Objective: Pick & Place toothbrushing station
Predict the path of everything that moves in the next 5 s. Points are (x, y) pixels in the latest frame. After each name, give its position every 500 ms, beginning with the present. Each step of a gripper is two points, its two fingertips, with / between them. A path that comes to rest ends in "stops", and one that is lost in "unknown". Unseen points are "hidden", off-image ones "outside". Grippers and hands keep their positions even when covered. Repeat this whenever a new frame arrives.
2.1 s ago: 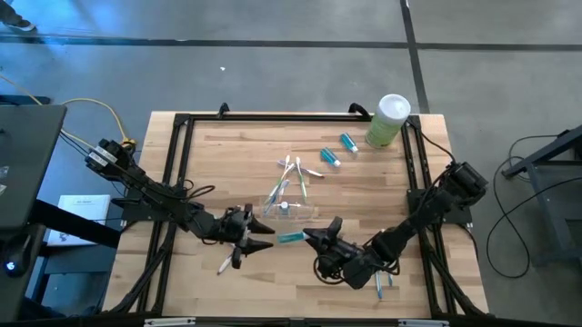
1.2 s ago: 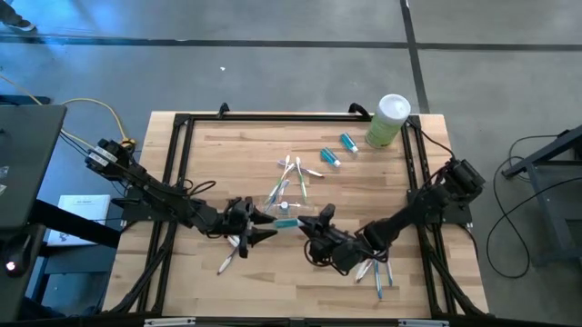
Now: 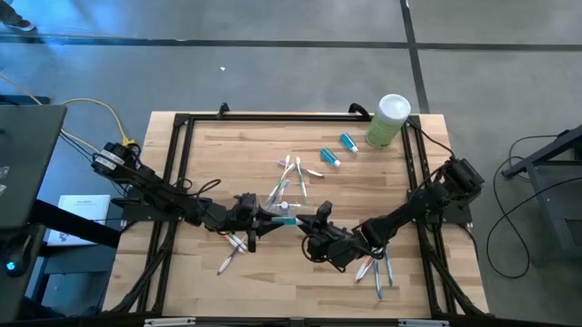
robot's right gripper: (297, 223)/(297, 218) (309, 225)/(315, 210) (329, 224)/(341, 207) (319, 220)/(327, 207) (303, 232)/(304, 221) (302, 236)/(301, 224) (301, 231)/(299, 212) (301, 228)/(298, 208) (292, 226)/(290, 206) (290, 217)/(288, 206) (289, 216)/(288, 210)

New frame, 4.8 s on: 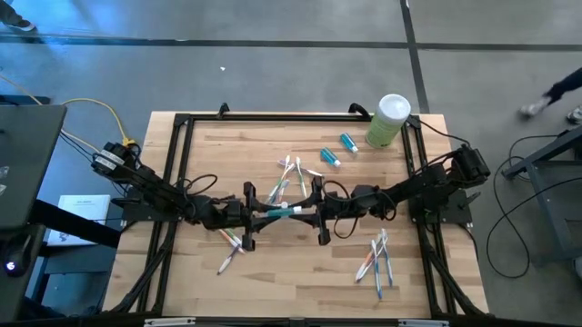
teal toothpaste tube: (284, 212) (284, 216) (294, 217) (294, 214) (295, 211) (295, 210) (296, 211) (295, 210) (293, 210) (292, 209) (287, 209)
robot's left gripper: (281, 209)/(281, 216) (281, 212)/(281, 223) (278, 219)/(278, 234) (269, 229)/(270, 243) (263, 218)/(267, 232) (262, 215)/(267, 229) (261, 211)/(266, 224) stops
robot's right gripper: (289, 215)/(288, 209) (288, 219)/(288, 213) (298, 219)/(298, 213) (302, 214)/(302, 209) (301, 212)/(301, 207) (300, 213)/(299, 208) (299, 211)/(298, 206) (299, 213)/(298, 208) (299, 214)/(297, 208) (297, 210)/(295, 205) (293, 213)/(291, 208)

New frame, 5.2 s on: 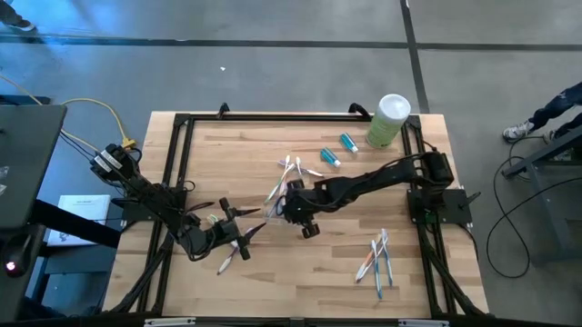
robot's left gripper: (261, 210)/(266, 223) (261, 210)/(266, 223) (261, 210)/(266, 223) (260, 210)/(266, 223) (261, 211)/(266, 224) (266, 232)/(267, 246) (266, 237)/(266, 251) stops
robot's right gripper: (290, 216)/(289, 211) (287, 218)/(285, 207) (286, 222)/(283, 206) (314, 221)/(313, 205) (354, 230)/(360, 215) (382, 250)/(393, 239) (391, 256)/(403, 246) (384, 253)/(395, 243) (382, 258)/(393, 248) (381, 262)/(392, 253) (383, 256)/(389, 251)

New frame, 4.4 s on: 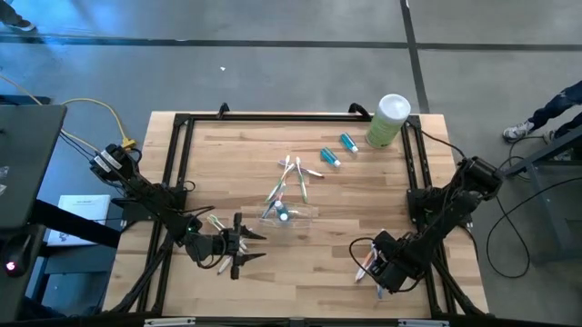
blue and white toothbrush: (387, 258) (382, 253) (378, 247) (366, 243) (338, 241) (314, 234) (302, 217) (301, 208) (299, 210) stops
robot's right gripper: (382, 261)/(393, 252) (382, 258)/(390, 250) (383, 249)/(384, 249) (366, 243)/(366, 242) (333, 238)/(334, 238) (301, 234)/(301, 234) (299, 208)/(299, 208) (301, 210)/(301, 210) (299, 205)/(299, 204) (299, 210)/(300, 204) (300, 209)/(301, 198)

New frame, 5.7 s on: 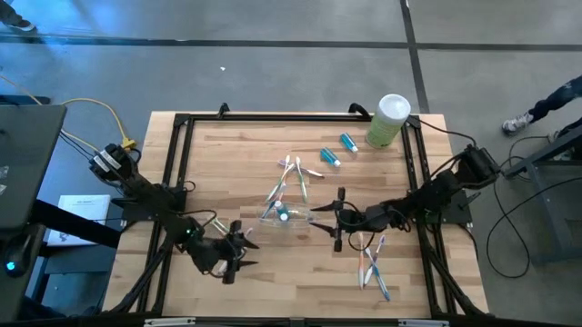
gray and white toothbrush: (235, 252) (235, 252) (236, 250) (242, 249) (244, 250) (244, 251) (244, 252) (244, 252) (244, 252) (255, 247) (262, 245)
robot's left gripper: (259, 249)/(258, 262) (253, 245)/(253, 257) (247, 241)/(249, 252) (246, 240)/(248, 250) (254, 240)/(254, 251) (236, 261)/(239, 271) (229, 255)/(233, 263) (221, 245)/(229, 251) (222, 242)/(229, 250) (235, 246)/(237, 256) (243, 247)/(244, 258)

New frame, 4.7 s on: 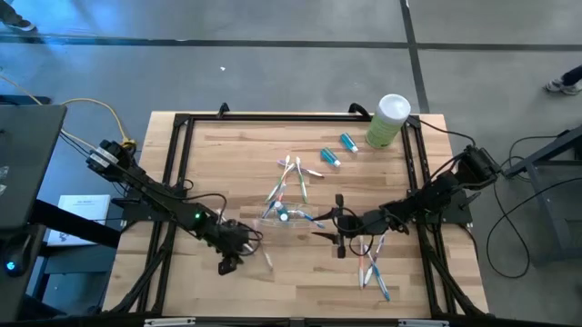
robot's left gripper: (244, 252)/(244, 262) (230, 242)/(233, 252) (231, 241)/(234, 249) (234, 246)/(236, 253) (234, 249)/(236, 255) (229, 227)/(229, 236) (222, 214)/(223, 223) (229, 217)/(230, 227) stops

